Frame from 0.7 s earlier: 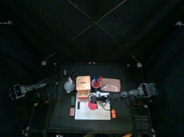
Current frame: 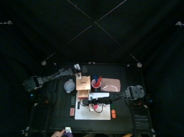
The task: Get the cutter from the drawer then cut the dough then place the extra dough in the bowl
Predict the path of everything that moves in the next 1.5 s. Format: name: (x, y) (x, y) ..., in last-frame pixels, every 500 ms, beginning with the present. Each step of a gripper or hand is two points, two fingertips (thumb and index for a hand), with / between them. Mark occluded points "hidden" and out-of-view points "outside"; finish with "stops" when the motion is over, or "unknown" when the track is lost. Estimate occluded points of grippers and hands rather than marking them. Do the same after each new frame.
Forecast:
right gripper: (90, 96)/(91, 109) (88, 97)/(89, 110) (87, 95)/(88, 108) (87, 94)/(88, 106)
hand on the left: (62, 136)/(64, 130) (63, 134)/(67, 128) stops

